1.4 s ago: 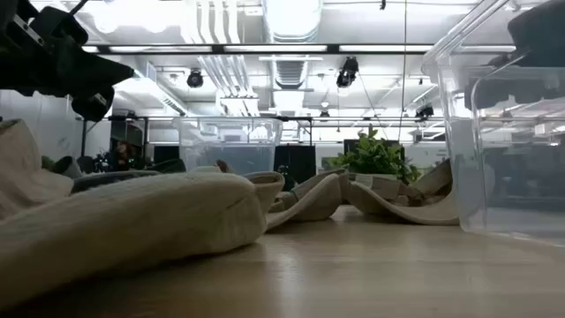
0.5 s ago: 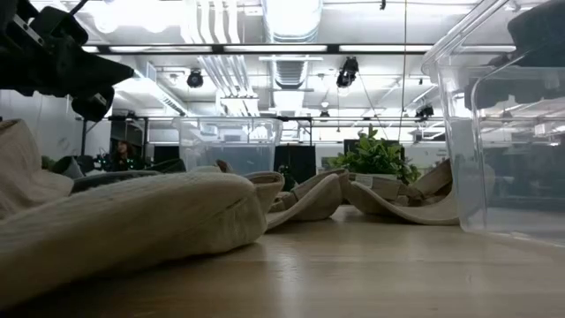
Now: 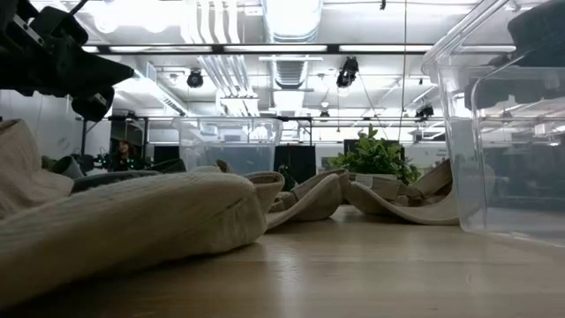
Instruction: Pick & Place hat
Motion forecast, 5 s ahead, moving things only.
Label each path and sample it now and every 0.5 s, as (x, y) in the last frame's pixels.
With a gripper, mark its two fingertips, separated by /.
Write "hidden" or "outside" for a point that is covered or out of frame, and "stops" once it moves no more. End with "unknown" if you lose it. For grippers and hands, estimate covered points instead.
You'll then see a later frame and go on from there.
beige cap: (419, 194) (419, 194) (419, 194) (419, 194) (419, 194) (419, 194) (420, 195) (421, 195) (433, 187) (409, 129) (394, 42)
robot's right gripper: (443, 75)/(443, 75) (442, 69)/(442, 69) (436, 35)/(436, 35) (405, 48)/(405, 69) (433, 101)/(455, 110) (459, 136)/(475, 131) (443, 153)/(461, 152) (429, 166)/(447, 168) (427, 157)/(427, 157) (411, 97)/(411, 97) (421, 25)/(421, 25)

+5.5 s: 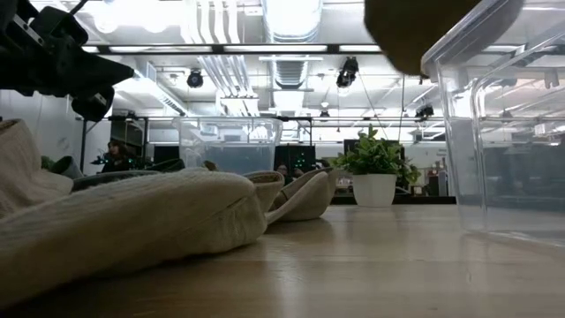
beige cap: (440, 29) (499, 29) (507, 54) (522, 141) (526, 173) (530, 200) stops
clear plastic bin: (507, 125) (507, 125) (505, 124) (497, 119) (496, 123) stops
robot's left gripper: (127, 81)/(127, 81) (127, 81)/(127, 81) (127, 81)/(127, 81) (127, 81)/(127, 81) (127, 81)/(127, 81) (127, 80)/(127, 80) (127, 79)/(127, 79) (128, 78)/(128, 78) (129, 73)/(129, 73) (134, 55)/(134, 53) (146, 67)/(145, 44)
robot's right gripper: outside outside outside outside outside outside outside/(510, 9) (389, 0)/(403, 16) (371, 3)/(383, 13) (367, 14)/(379, 21) (368, 16)/(379, 22)

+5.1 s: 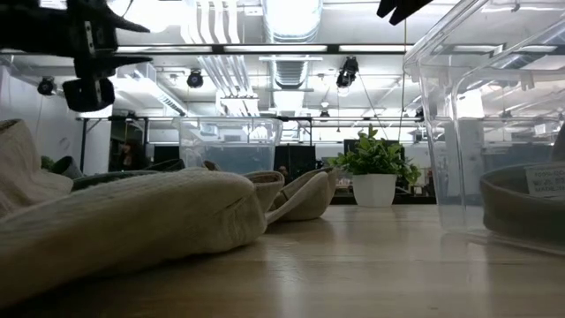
beige cap: (269, 194) (269, 194) (269, 194) (267, 194) (268, 194) (268, 194) (278, 179) (268, 136) (251, 88) (234, 69) (230, 107)
dark green cap: (110, 188) (110, 188) (110, 188) hidden hidden hidden (90, 194) stops
robot's left gripper: (150, 69)/(151, 47) (179, 102)/(188, 82) (175, 156)/(188, 142) (170, 176)/(183, 166) (176, 168)/(190, 156) (185, 182)/(199, 171) (201, 170)/(202, 169) (219, 93)/(219, 92) (206, 39)/(207, 38) (197, 62)/(197, 61) (201, 104)/(202, 103)

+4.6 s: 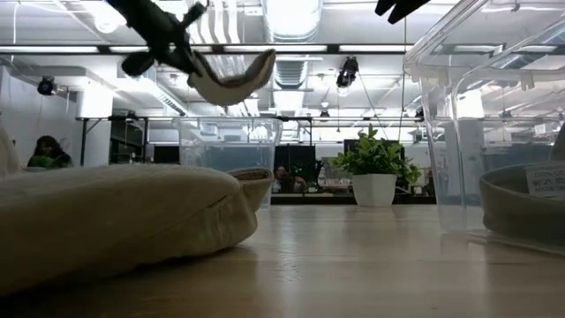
beige cap: (230, 80) (230, 113) (229, 146) (226, 177) (225, 184) stops
beige cap: (117, 216) (117, 216) (117, 216) (117, 216) (117, 216) (117, 216) (117, 216) (117, 216) (117, 216) (117, 216) (117, 203)
robot's left gripper: (196, 73)/(197, 72) (203, 109)/(204, 109) (193, 121)/(194, 120) (187, 123)/(199, 118) (194, 86)/(205, 75) (192, 48)/(201, 31) (135, 29)/(148, 2) (6, 50)/(22, 15) outside outside outside
robot's right gripper: (366, 15)/(377, 21) (366, 17)/(378, 23) (368, 22)/(379, 27) (367, 21)/(378, 27) (369, 20)/(379, 27) (359, 4)/(370, 18) (360, 4)/(371, 17) (362, 3)/(372, 17) (363, 5)/(373, 19) stops

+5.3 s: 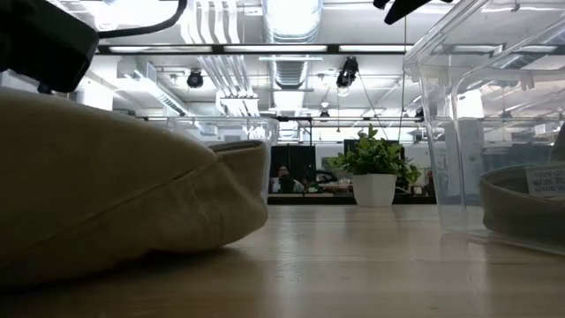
beige cap: (117, 184) (137, 106) (205, 25) (231, 5) (250, 3) (252, 3) (243, 14) (235, 45) (230, 117) (228, 137) (228, 163)
robot's left gripper: outside (86, 67)/(87, 65) (161, 0)/outside outside outside outside outside (197, 35)/(198, 34) (194, 94)/(195, 93) (196, 113)/(197, 112) (191, 115)/(203, 109)
robot's right gripper: (363, 9)/(373, 22) (356, 5)/(367, 18) outside outside outside outside outside outside outside outside outside

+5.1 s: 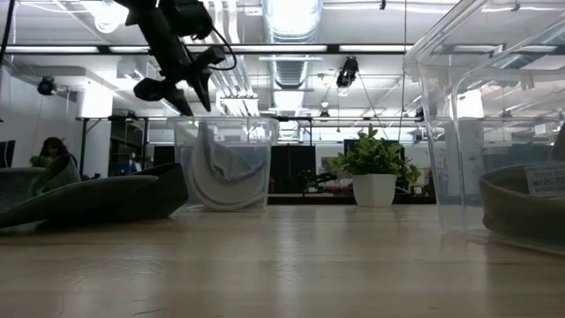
beige cap: (530, 200) (530, 200) (530, 200) (530, 200) (530, 200) (529, 185) (523, 110) (434, 7) (302, 4) (257, 23) (233, 83)
clear plastic bin: (495, 125) (495, 125) (495, 125) (495, 125) (495, 125) (498, 128) (510, 138) (473, 143) (459, 141) stops
robot's left gripper: (190, 112)/(204, 105) (195, 57)/(205, 42) (198, 12)/outside (203, 21)/(209, 2) (204, 24)/(211, 4) (205, 24)/(211, 5) (205, 24)/(211, 5) (205, 24)/(211, 5) (205, 24)/(211, 5) outside outside
robot's right gripper: outside outside outside/(489, 14) outside outside outside outside outside outside (286, 17)/(287, 17) (258, 82)/(258, 82)

